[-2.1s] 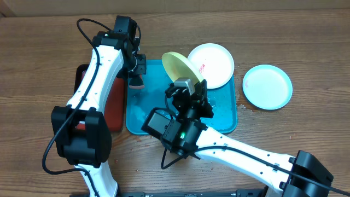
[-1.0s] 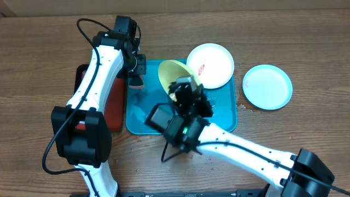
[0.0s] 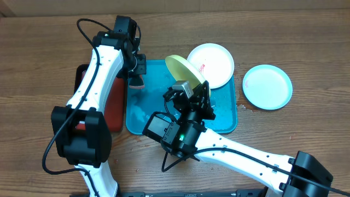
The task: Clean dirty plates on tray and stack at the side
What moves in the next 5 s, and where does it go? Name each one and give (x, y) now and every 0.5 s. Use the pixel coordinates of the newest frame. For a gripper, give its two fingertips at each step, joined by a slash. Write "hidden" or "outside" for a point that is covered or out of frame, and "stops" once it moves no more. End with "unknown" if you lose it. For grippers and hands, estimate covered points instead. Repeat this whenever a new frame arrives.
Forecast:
yellow plate: (188, 77) (188, 79) (185, 92) (207, 84) (260, 73) (278, 78) (269, 86) stops
white plate: (210, 66) (210, 66) (210, 66) (210, 66) (210, 66) (210, 66) (210, 66) (210, 66) (210, 66) (204, 71) (188, 83)
right gripper: (196, 90)/(201, 85) (196, 91)/(200, 87) (193, 102)/(197, 98) (216, 91)/(219, 88) (271, 82)/(274, 79) (293, 88)/(295, 85) (285, 93)/(287, 90) (268, 85)/(269, 76) (233, 80)/(235, 74) (218, 83)/(219, 80) (203, 92)/(205, 89)

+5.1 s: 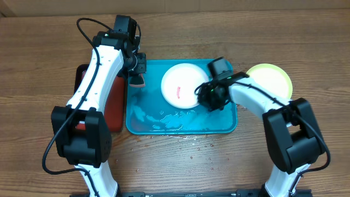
white plate: (185, 86) (177, 95) (174, 93) (172, 91) (171, 90) (172, 90) (173, 89) (173, 91) (171, 92) (167, 95) (167, 95)
green and pink sponge: (137, 77) (137, 77) (137, 77) (137, 77) (137, 77) (137, 77) (138, 77) (147, 79) (155, 86) (155, 93) (161, 96)
left gripper: (133, 77)/(141, 77) (133, 77)/(141, 77) (133, 77)/(141, 77) (133, 77)/(141, 77) (133, 76)/(141, 76) (134, 76)/(141, 76) (134, 76)/(142, 76) (144, 78)/(151, 79) (151, 85)/(159, 86) (151, 92)/(159, 93) (157, 94)/(165, 96)
right gripper: (200, 94)/(202, 91) (193, 95)/(194, 92) (191, 92)/(192, 89) (189, 89)/(190, 86) (189, 88)/(189, 85) (190, 88)/(190, 85) (190, 89)/(191, 86) (190, 90)/(190, 87) (188, 92)/(188, 89) (184, 94)/(185, 92) (184, 95)/(184, 92)

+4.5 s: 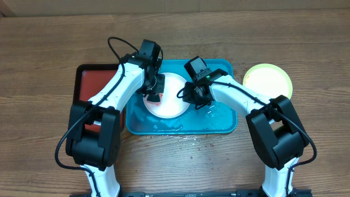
white plate: (167, 95) (167, 95) (167, 95) (167, 96) (160, 101) stops
green and pink sponge: (155, 94) (161, 96) (161, 95) (156, 100) (159, 93) (152, 104) (159, 97) (162, 99) (163, 101) (160, 97) (165, 103)
left gripper: (151, 92)/(159, 94) (157, 94)/(165, 96) (157, 94)/(165, 95) (153, 99)/(160, 100) (155, 92)/(163, 93) (148, 103)/(156, 104) (155, 96)/(163, 97) (158, 97)/(166, 99) (159, 99)/(167, 101) (156, 95)/(164, 97) (161, 101)/(169, 103)
right gripper: (184, 95)/(184, 92) (184, 95)/(184, 92) (184, 95)/(184, 92) (184, 95)/(184, 92) (178, 99)/(179, 96) stops

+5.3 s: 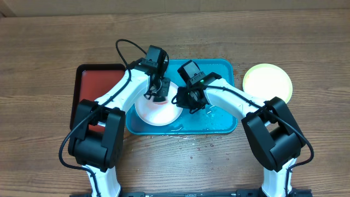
white plate: (159, 103) (159, 103) (159, 103) (159, 103) (159, 103) (159, 103) (159, 103) (159, 103) (159, 103) (159, 103) (166, 96)
green and pink sponge: (161, 94) (151, 111) (162, 90) (147, 110) (168, 92) (148, 105) (164, 99) (154, 96) (159, 89) (145, 77) (140, 75)
left gripper: (157, 92)/(165, 94) (147, 109)/(155, 111) (158, 89)/(166, 90) (143, 109)/(150, 110) (164, 90)/(172, 92) (144, 104)/(152, 105) (161, 98)/(168, 100) (150, 95)/(158, 96) (155, 88)/(163, 89) (141, 76)/(149, 77) (136, 74)/(144, 74)
right gripper: (177, 100)/(178, 97) (177, 100)/(178, 97) (177, 100)/(178, 97) (177, 100)/(178, 97) (177, 100)/(178, 97) (177, 100)/(178, 97) (177, 100)/(178, 97) (177, 100)/(178, 97) (177, 100)/(178, 97) (177, 100)/(178, 97) (184, 95)/(184, 92)

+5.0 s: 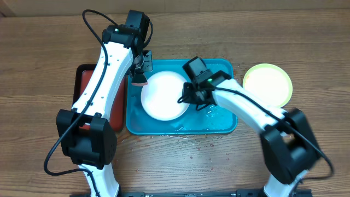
white plate: (166, 96) (196, 83) (206, 70) (208, 63) (211, 63) (220, 65) (229, 67) (240, 71) (260, 82) (268, 86) (268, 86)
green and pink sponge: (140, 75) (141, 73) (141, 73) (141, 73) (141, 73) (141, 73) (141, 73) (141, 74) (139, 77) (114, 79) (85, 89)
left gripper: (136, 74)/(144, 74) (137, 73)/(145, 73) (137, 73)/(145, 73) (137, 73)/(145, 73) (137, 73)/(145, 73) (137, 73)/(145, 73) (137, 73)/(145, 73) (137, 73)/(145, 73) (135, 76)/(143, 76) (110, 78)/(117, 78) (80, 89)/(88, 88)
right gripper: (184, 95)/(184, 92) (209, 88)/(212, 85) (214, 79)/(219, 76) (216, 74)/(220, 70) (219, 74)/(223, 70) (232, 75)/(235, 71) (244, 76)/(247, 72) (259, 79)/(261, 76) (279, 93)/(281, 89) (279, 92)/(279, 86) (256, 88)/(252, 79)

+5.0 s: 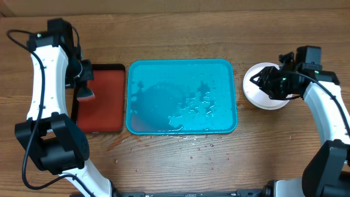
green and pink sponge: (85, 89) (95, 99) stops
left gripper: (80, 89)/(88, 88) (91, 98)/(98, 97) (83, 70)/(104, 70) (91, 47)/(116, 47) (94, 37)/(121, 38) (94, 37)/(121, 38) (94, 37)/(121, 38) (94, 37)/(121, 38) (94, 37)/(121, 38) (94, 37)/(121, 38) (91, 39)/(118, 40)
right gripper: (256, 88)/(252, 79) (249, 92)/(244, 84) (253, 92)/(246, 83) (288, 97)/(291, 67) (301, 102)/(306, 66) (291, 91)/(316, 77) (270, 95)/(305, 92) (255, 107)/(285, 102) (247, 113)/(275, 108) stops

